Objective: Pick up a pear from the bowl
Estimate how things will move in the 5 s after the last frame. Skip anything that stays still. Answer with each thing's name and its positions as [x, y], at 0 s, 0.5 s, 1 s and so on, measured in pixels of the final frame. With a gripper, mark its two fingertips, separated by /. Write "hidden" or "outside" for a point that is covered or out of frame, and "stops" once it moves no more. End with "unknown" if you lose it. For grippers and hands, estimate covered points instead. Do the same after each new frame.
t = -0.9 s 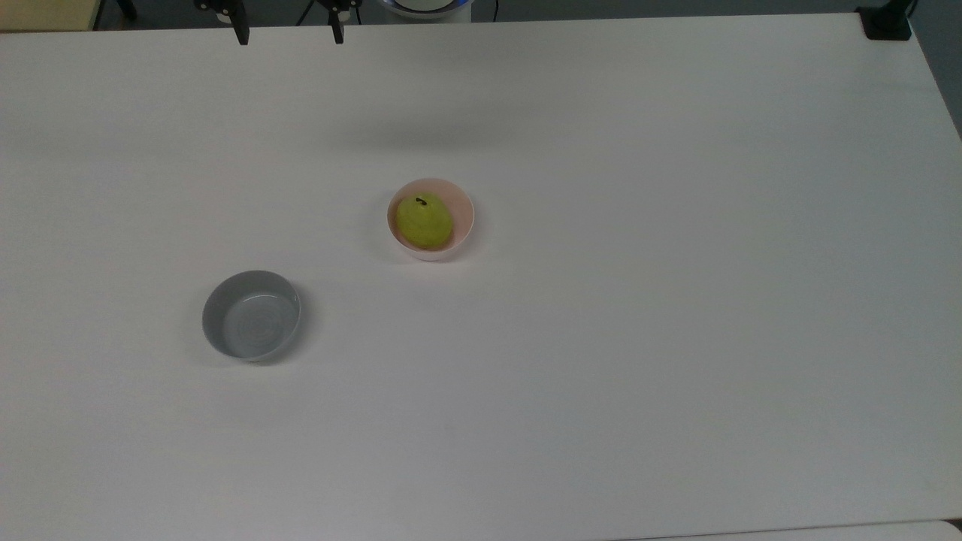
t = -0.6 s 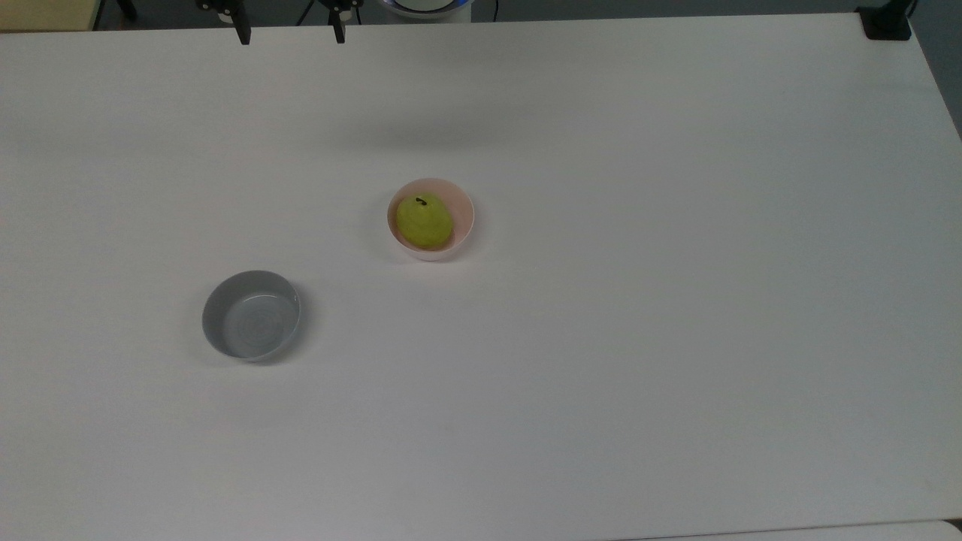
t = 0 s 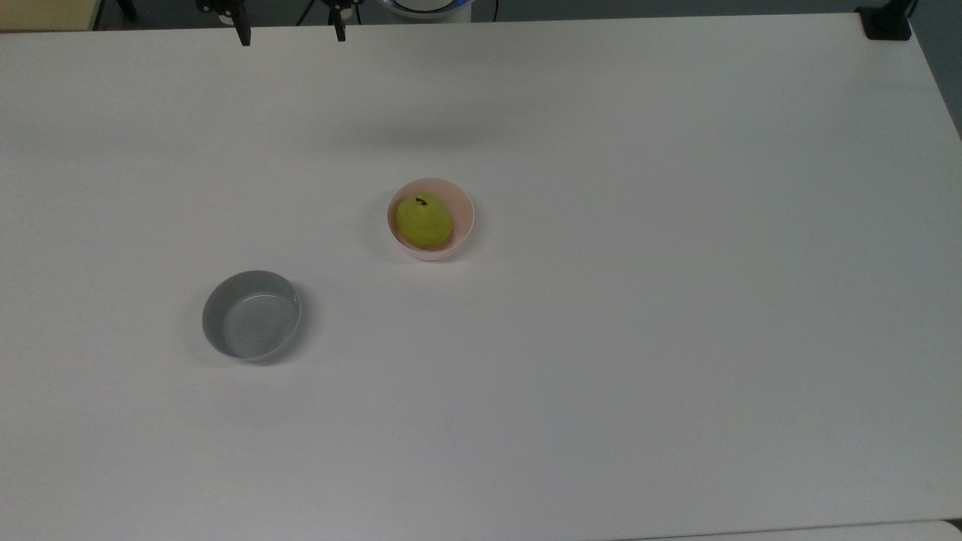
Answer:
green pear: [425, 221] [425, 221] [425, 221] [425, 221] [425, 221] [427, 221] [420, 208] [400, 154] [343, 94] [248, 48] [216, 44]
black two-finger gripper: [246, 45]/[343, 41] [266, 57]/[352, 27] [336, 138]/[413, 110] [379, 199]/[449, 175] [399, 221]/[453, 205] [408, 225]/[449, 212] [401, 214]/[442, 200] [379, 159]/[426, 147] [315, 97]/[368, 88] [218, 51]/[272, 39] [185, 48]/[235, 37]

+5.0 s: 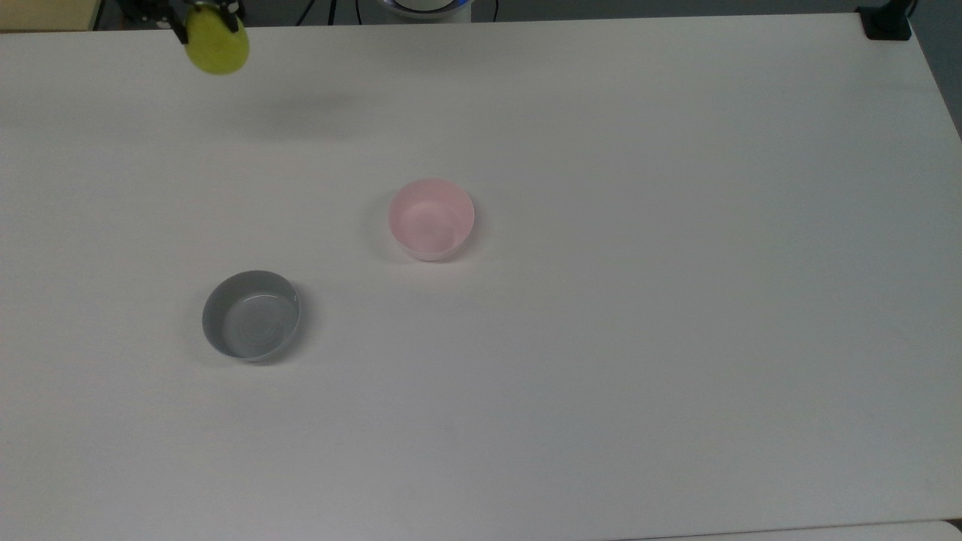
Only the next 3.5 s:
green pear: [216, 39] [211, 95] [211, 149] [211, 171] stops
black two-finger gripper: [185, 44]/[236, 32] [181, 96]/[229, 90] [183, 148]/[228, 145] [181, 167]/[231, 166] [164, 152]/[231, 150] [163, 90]/[242, 91] [171, 36]/[256, 41] outside

